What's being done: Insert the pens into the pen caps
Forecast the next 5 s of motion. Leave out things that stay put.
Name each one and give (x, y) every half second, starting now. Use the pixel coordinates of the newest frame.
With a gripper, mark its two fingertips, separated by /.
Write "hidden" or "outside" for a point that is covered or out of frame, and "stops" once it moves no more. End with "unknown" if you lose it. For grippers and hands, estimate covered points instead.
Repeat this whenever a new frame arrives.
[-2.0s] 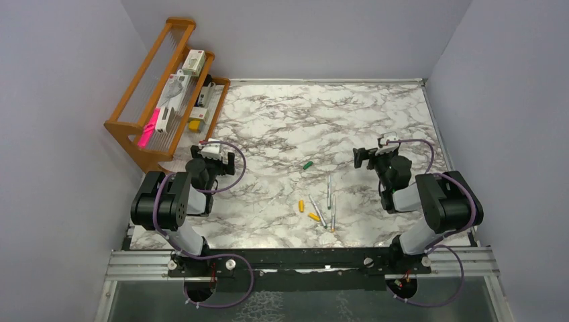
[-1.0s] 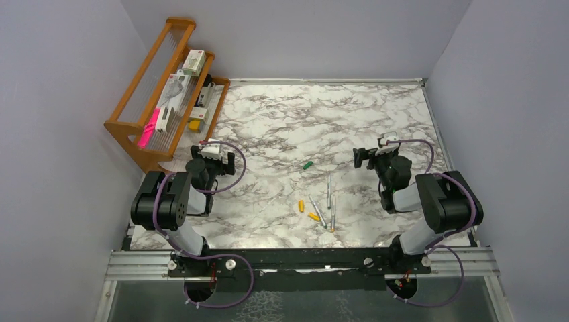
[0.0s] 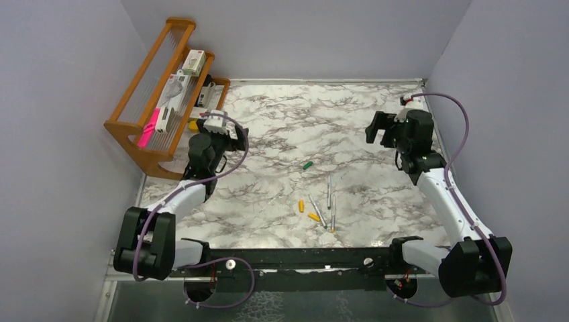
white pen with green end: (329, 193) (329, 193) (329, 193) (329, 193) (329, 193) (328, 188) (321, 163) (319, 153) (317, 143) (316, 138) (306, 130)
white pen with yellow end: (333, 214) (333, 214) (333, 214) (333, 214) (337, 215) (353, 222) (369, 244) stops
robot's left gripper: (222, 123)/(246, 127) (239, 125)/(262, 128) (264, 144)/(273, 147) (257, 137)/(273, 141) (248, 129)/(275, 127) (270, 143)/(286, 144) (296, 138)/(313, 139) (310, 137)/(323, 141) (312, 141)/(324, 145) (321, 147)/(322, 147) (310, 139)/(311, 139)
robot's right gripper: (367, 128)/(393, 131) (343, 168)/(361, 168) (327, 183)/(341, 182) (323, 183)/(336, 182) (324, 185)/(334, 185) (327, 183)/(328, 183) (326, 147)/(327, 148) (319, 143)/(320, 143) (319, 132)/(320, 132) (318, 129)/(319, 129) (332, 127)/(350, 139)

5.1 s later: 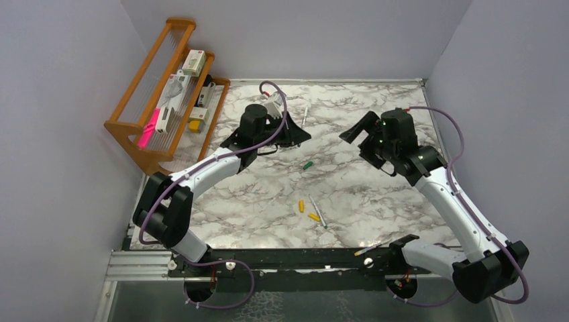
white pen with green end: (302, 126) (303, 117) (298, 128) (293, 127) (287, 125) (287, 126) stops
robot's left gripper: (309, 136)/(310, 136) (310, 126)/(310, 125) (304, 138)/(305, 138) (299, 136)/(300, 136) (294, 133)/(294, 133) (293, 135)/(294, 135) stops
robot's right gripper: (343, 135)/(361, 154) (363, 191)/(378, 214) (366, 222)/(380, 244) (360, 230)/(374, 249) (351, 236)/(364, 254) (349, 238)/(360, 254) (347, 238)/(360, 254) (345, 239)/(358, 255) (345, 238)/(358, 253) (342, 230)/(353, 243) (359, 229)/(370, 242)

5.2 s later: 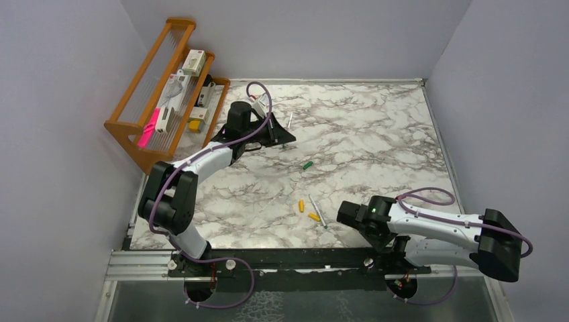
white pen with green end: (288, 130) (289, 129) (291, 128) (290, 128) (281, 124) (275, 121) stops
white pen with yellow end: hidden hidden (370, 235) (359, 217) (339, 183) (325, 166) (314, 159) stops
robot's left gripper: (295, 139)/(295, 138) (297, 136)/(297, 136) (297, 137)/(298, 136) (297, 137)/(298, 137) (286, 131)/(286, 131) (281, 127)/(282, 127) (280, 129)/(281, 129) stops
robot's right gripper: (364, 229)/(376, 242) (365, 230)/(376, 242) (367, 232)/(375, 241) (361, 216)/(362, 218) (338, 175)/(339, 176) (322, 158)/(331, 162) (306, 150)/(316, 154) (297, 161)/(306, 164) (298, 163)/(309, 165) (300, 160)/(311, 163) (300, 158)/(310, 160)

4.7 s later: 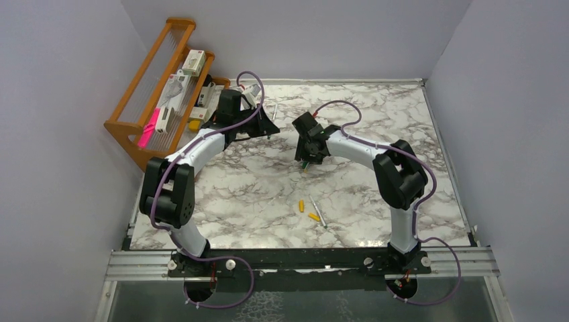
white pen with green end: (272, 122) (272, 124) (271, 125) (271, 125) (272, 125) (272, 125) (272, 125) (276, 126) (288, 126) (299, 126) (300, 123)
green pen cap: (304, 165) (304, 165) (304, 165) hidden hidden hidden hidden (302, 148) (303, 123) (304, 97) (308, 97)
robot's left gripper: (278, 130)/(279, 130) (278, 133)/(279, 133) (277, 133)/(278, 133) (277, 133)/(278, 133) (277, 133)/(278, 133) (278, 133)/(278, 133) (278, 133)/(278, 133) (278, 133)/(278, 133) (287, 130)/(287, 130) (305, 137)/(305, 137) (305, 135)/(305, 135)
robot's right gripper: (299, 159)/(310, 161) (300, 158)/(310, 160) (296, 160)/(307, 162) (296, 162)/(306, 164) (297, 159)/(302, 160) (297, 160)/(305, 161) (299, 156)/(307, 157) (302, 155)/(304, 156) (311, 129)/(313, 130) (306, 89)/(308, 90) (309, 92)/(311, 93)

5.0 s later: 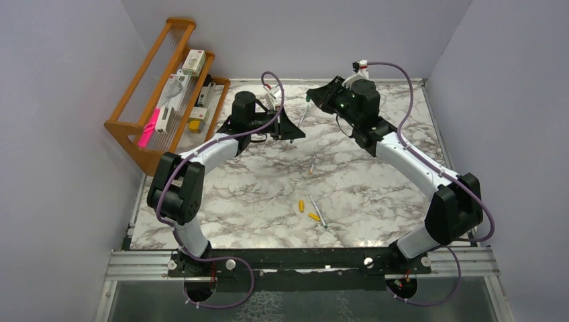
white pen with green end: (300, 123) (300, 121) (300, 121) (300, 121) (300, 121) (300, 122) (304, 118) (307, 113) (307, 103) stops
green pen cap: (309, 97) (312, 96) (311, 96) (310, 97) (310, 98) (309, 103) (312, 100) (315, 96) (316, 85) (315, 86) (310, 83)
robot's left gripper: (305, 135)/(305, 135) (305, 134)/(306, 134) (306, 134)/(306, 134) (306, 133)/(306, 134) (306, 133)/(306, 134) (305, 134)/(306, 134) (306, 132)/(306, 132) (312, 122)/(312, 122) (312, 112)/(313, 112) (312, 113)/(312, 113) (309, 109)/(310, 109)
robot's right gripper: (310, 92)/(312, 92) (314, 91)/(316, 91) (312, 91)/(314, 92) (311, 92)/(313, 92) (311, 93)/(313, 94) (310, 98)/(312, 99) (309, 102)/(311, 103) (314, 96)/(316, 97) (308, 109)/(308, 109) (306, 109)/(313, 111) (306, 96)/(317, 100)

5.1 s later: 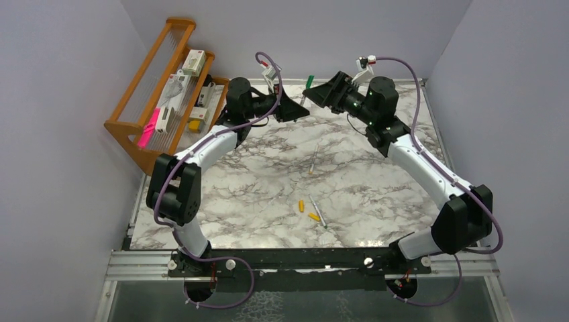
white pen with green end: (302, 101) (302, 101) (303, 106) (305, 112) (309, 117) (313, 121) (317, 125) (318, 126) (317, 126) (314, 125) (305, 127)
green pen cap: (309, 82) (309, 82) (310, 87) (312, 93) (318, 100) (321, 105) (324, 108) (326, 109) (325, 109) (321, 108) (308, 110)
robot's left gripper: (309, 111)/(309, 112) (309, 112)/(309, 112) (308, 119)/(308, 119) (310, 121)/(310, 121) (316, 126)/(316, 126) (318, 130)/(319, 130) (322, 133)/(322, 133) (323, 135)/(323, 135) (323, 135)/(323, 135) (321, 135)/(321, 135) (304, 137)/(304, 137)
robot's right gripper: (305, 91)/(316, 96) (303, 82)/(312, 86) (304, 82)/(311, 85) (307, 86)/(308, 86) (315, 94)/(316, 94) (318, 98)/(319, 99) (321, 100)/(322, 101) (322, 102)/(323, 102) (321, 102)/(322, 102) (312, 118)/(317, 119) (330, 122)/(338, 124)

